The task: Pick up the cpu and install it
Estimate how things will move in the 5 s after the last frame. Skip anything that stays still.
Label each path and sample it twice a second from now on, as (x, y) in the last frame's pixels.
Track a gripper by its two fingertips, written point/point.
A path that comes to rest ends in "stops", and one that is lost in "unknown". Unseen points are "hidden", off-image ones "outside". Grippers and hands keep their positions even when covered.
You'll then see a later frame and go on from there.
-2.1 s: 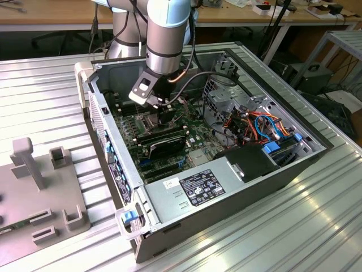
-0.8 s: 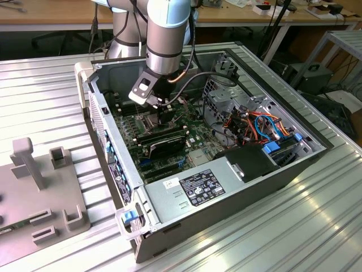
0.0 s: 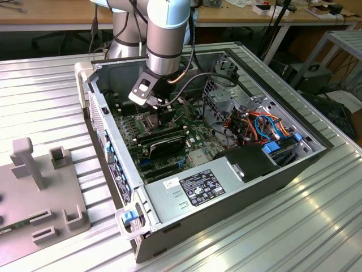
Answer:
gripper: (161, 125)/(154, 114) (161, 125)/(154, 114) (161, 125)/(154, 114) (161, 125)/(155, 114) (161, 125)/(155, 114) (161, 125)/(155, 114) (161, 126)/(154, 113) (162, 125)/(154, 112) (162, 123)/(155, 111) (162, 121)/(155, 108) (163, 119)/(155, 107)

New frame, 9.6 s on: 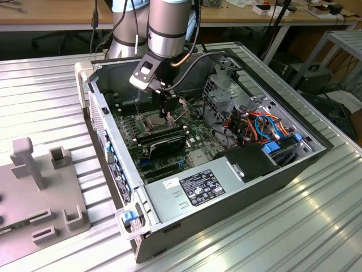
gripper: (164, 115)/(156, 102) (163, 114)/(156, 103) (160, 110)/(159, 108) (160, 109)/(160, 109) stops

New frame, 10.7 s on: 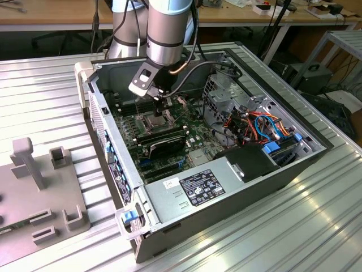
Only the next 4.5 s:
gripper: (159, 114)/(158, 114) (159, 113)/(159, 113) (159, 113)/(159, 112) (159, 112)/(159, 112) (159, 112)/(159, 112) (159, 112)/(159, 112) (159, 112)/(159, 112) (159, 111)/(159, 111) (159, 109)/(159, 109) (160, 106)/(160, 106)

